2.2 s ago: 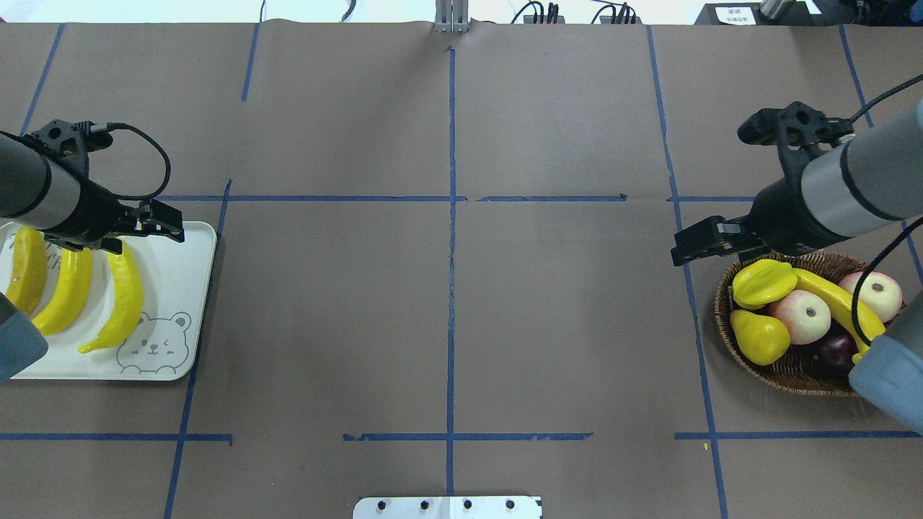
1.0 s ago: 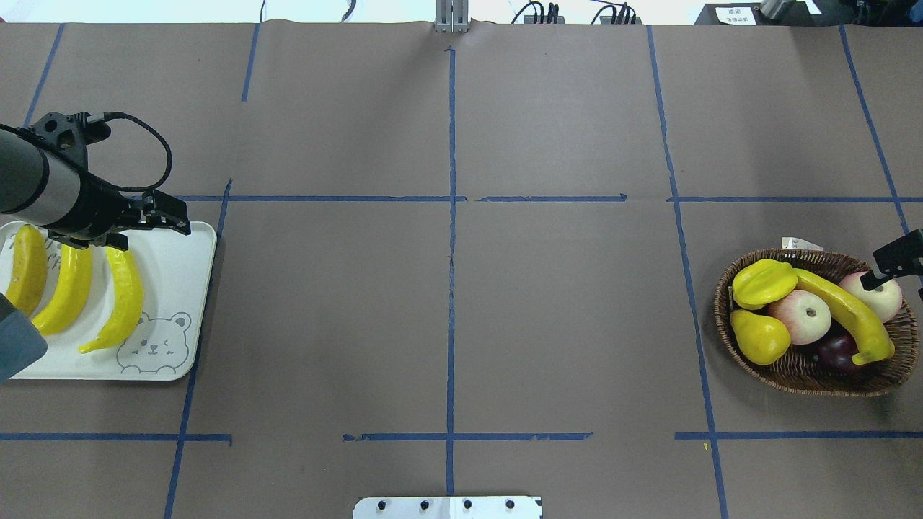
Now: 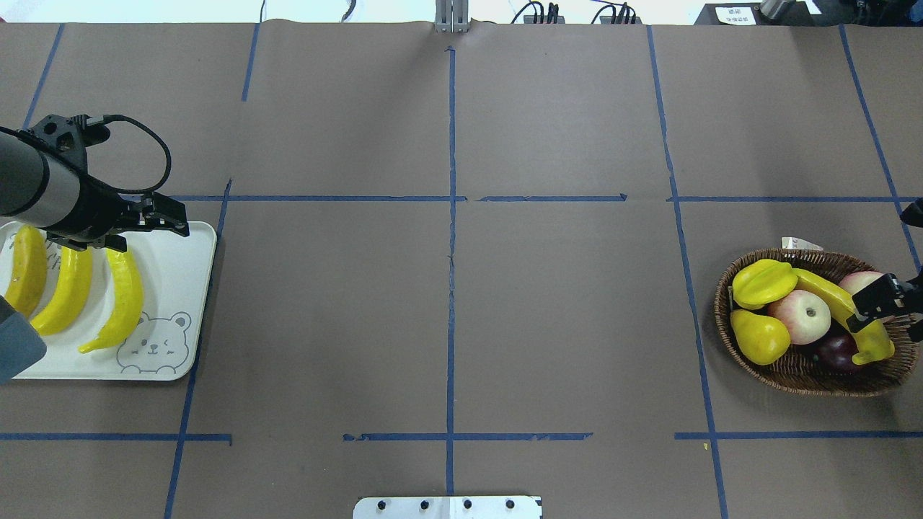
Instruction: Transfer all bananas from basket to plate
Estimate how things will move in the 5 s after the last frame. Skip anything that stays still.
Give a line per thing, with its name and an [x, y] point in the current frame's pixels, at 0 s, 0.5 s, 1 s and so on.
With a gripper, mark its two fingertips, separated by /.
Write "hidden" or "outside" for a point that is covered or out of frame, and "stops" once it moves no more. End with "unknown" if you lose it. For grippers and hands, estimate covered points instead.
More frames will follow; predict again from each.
yellow banana: [848, 310] [848, 310] [851, 302] [861, 278] [869, 243] [796, 184] [644, 176] [538, 193] [484, 219] [454, 238] [453, 243]
robot's left gripper: [128, 245]/[185, 231] [126, 246]/[183, 232] [126, 248]/[183, 234] [126, 250]/[183, 237] [129, 250]/[186, 237] [153, 242]/[209, 227] [230, 228]/[281, 201] [308, 228]/[349, 189] [379, 217]/[412, 167] [412, 215]/[443, 161] [432, 226]/[465, 174]
robot's right gripper: [852, 328]/[908, 336] [855, 335]/[912, 344] [854, 339]/[901, 347] [860, 330]/[885, 334] [887, 279]/[913, 283] [806, 214]/[832, 216] [639, 214]/[667, 216] [541, 234]/[571, 238] [490, 261]/[520, 266] [463, 279]/[493, 284] [454, 284]/[484, 289]

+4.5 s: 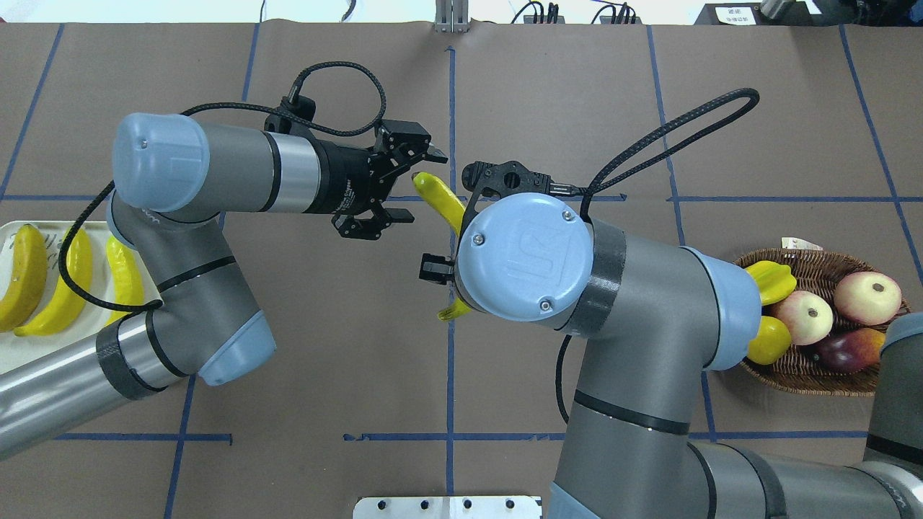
yellow banana: [454, 238] [453, 243] [453, 245] [452, 245] [441, 245] [321, 251] [201, 256] [163, 269] [149, 283] [164, 294] [167, 283]
robot's left gripper: [412, 214]/[443, 161] [432, 226]/[465, 174] [445, 221]/[464, 192] [447, 218]/[459, 200] [431, 213]/[443, 195] [323, 204]/[338, 189] [207, 214]/[225, 206] [143, 237]/[162, 232] [157, 247]/[175, 241] [156, 258]/[181, 249] [136, 253]/[189, 235]
robot's right gripper: [463, 279]/[493, 284] [454, 284]/[484, 289] [454, 284]/[484, 289] [433, 278]/[501, 289] [445, 273]/[518, 284] [500, 235]/[574, 242] [535, 225]/[608, 229] [541, 223]/[613, 225] [546, 224]/[618, 226] [548, 226]/[620, 228] [563, 217]/[634, 217]

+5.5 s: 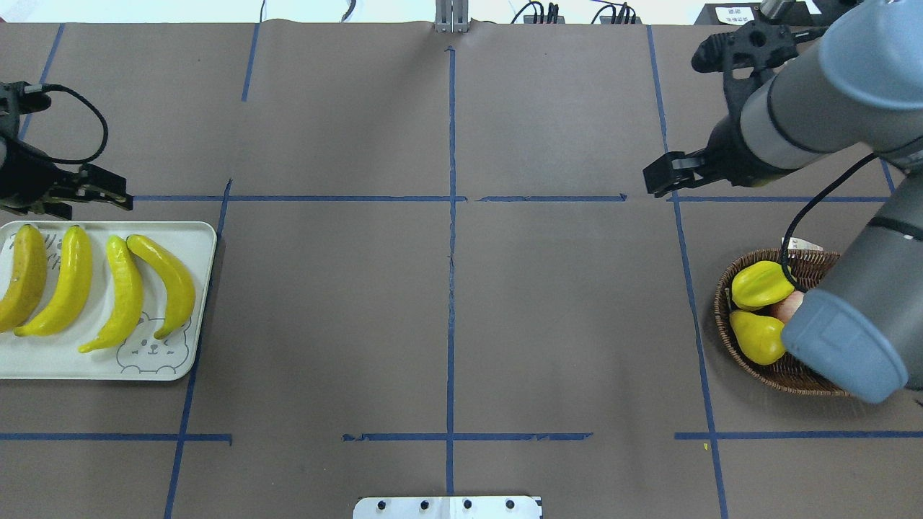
robot's left gripper: [74, 214]/[131, 206] outside outside outside outside outside outside outside outside outside outside
robot's right gripper: [659, 188]/[729, 177] [818, 125]/[881, 105] outside outside outside outside outside outside outside stops

